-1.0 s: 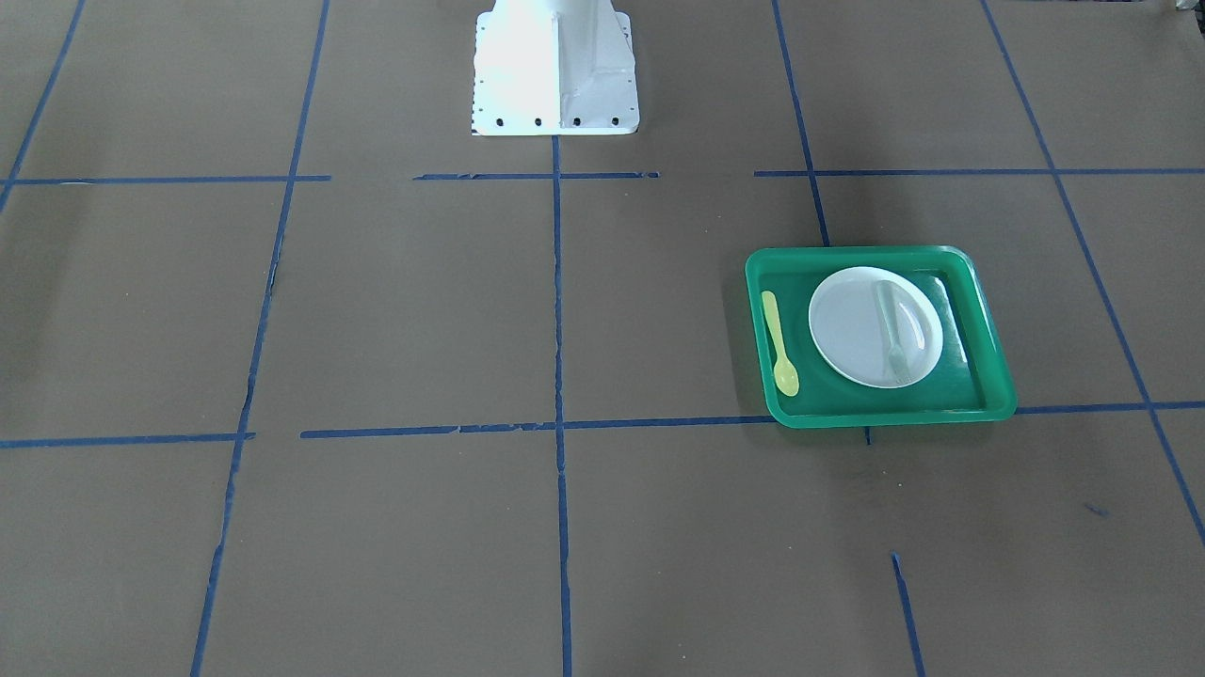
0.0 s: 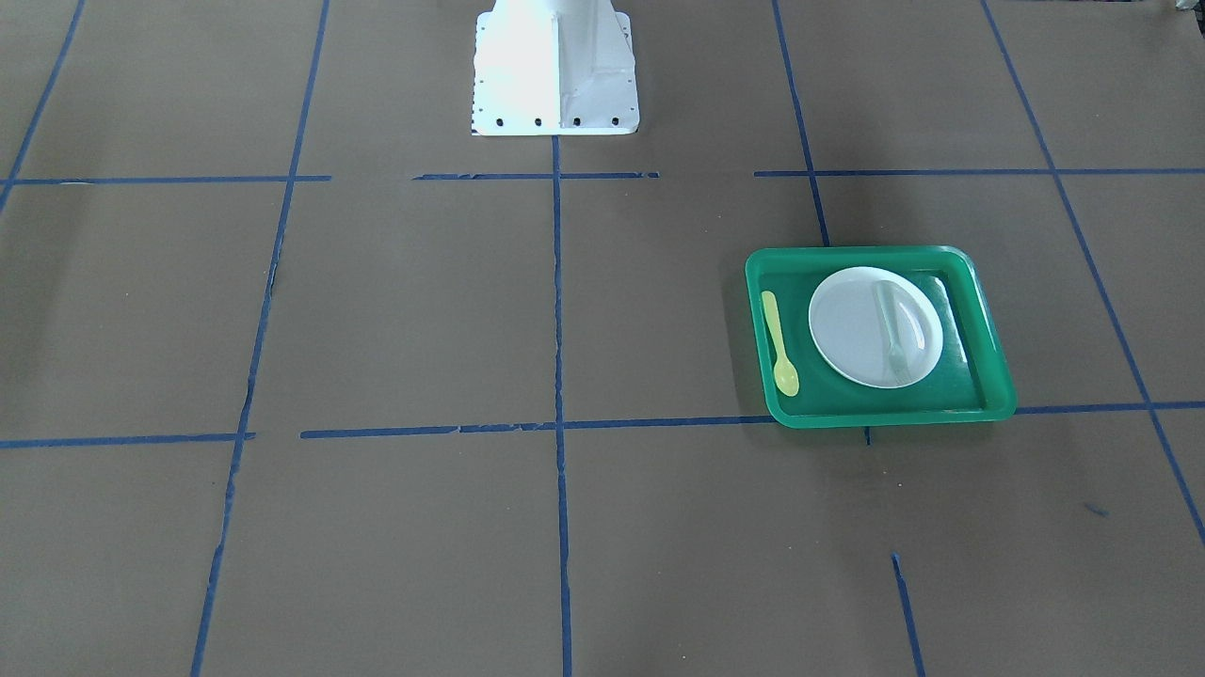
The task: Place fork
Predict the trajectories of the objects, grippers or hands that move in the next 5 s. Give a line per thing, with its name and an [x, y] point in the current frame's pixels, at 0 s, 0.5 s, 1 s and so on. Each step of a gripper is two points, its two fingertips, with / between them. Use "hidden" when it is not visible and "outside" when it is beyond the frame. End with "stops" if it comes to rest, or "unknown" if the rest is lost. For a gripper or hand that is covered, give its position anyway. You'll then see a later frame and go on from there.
pale plastic fork: [892, 327] [892, 327] [892, 327] [892, 327] [892, 327] [892, 327] [897, 327] [923, 326] [949, 326] [971, 326] [965, 329]
robot's left gripper: outside [1154, 270]/[1086, 252] [1012, 312]/[947, 302] [937, 323]/[878, 319] [917, 324]/[874, 321] [912, 322]/[873, 321] [893, 318]/[874, 317] [880, 310]/[868, 309] [936, 324]/[924, 324] [967, 311]/[956, 311] [971, 312]/[951, 312]

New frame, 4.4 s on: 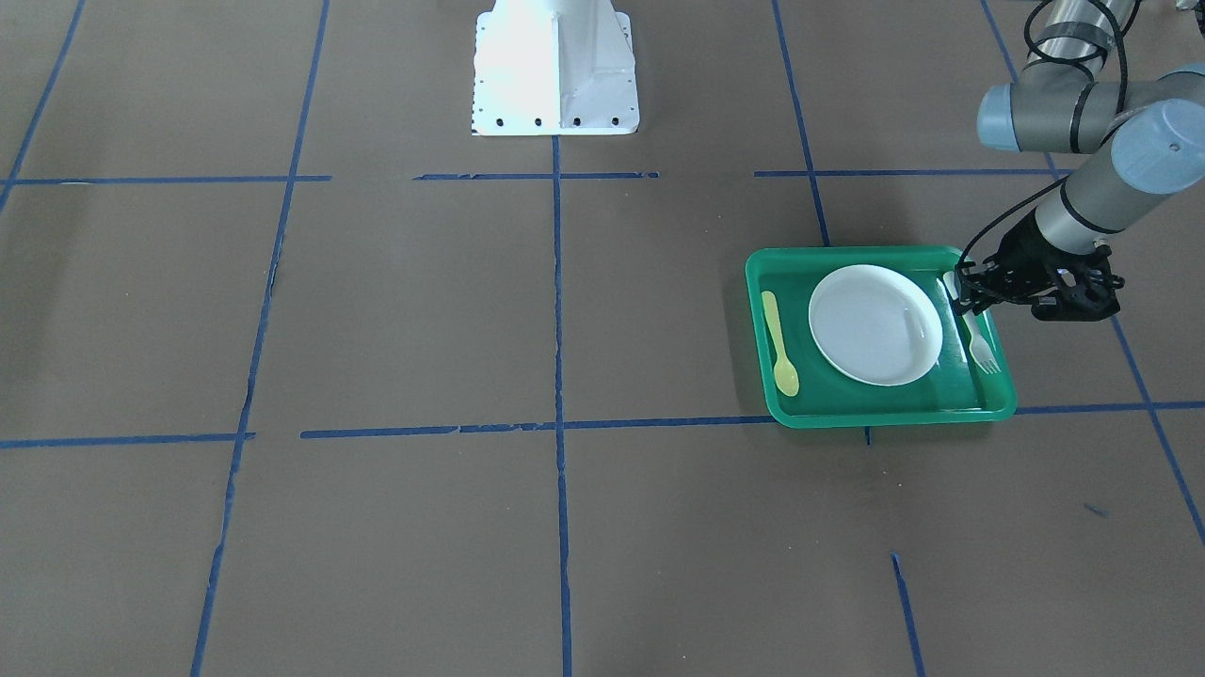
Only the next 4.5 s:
robot's left gripper: [967, 312]/[955, 311] [968, 312]/[954, 312] [995, 310]/[937, 307] [1074, 315]/[1009, 309] outside/[1191, 276] outside stops

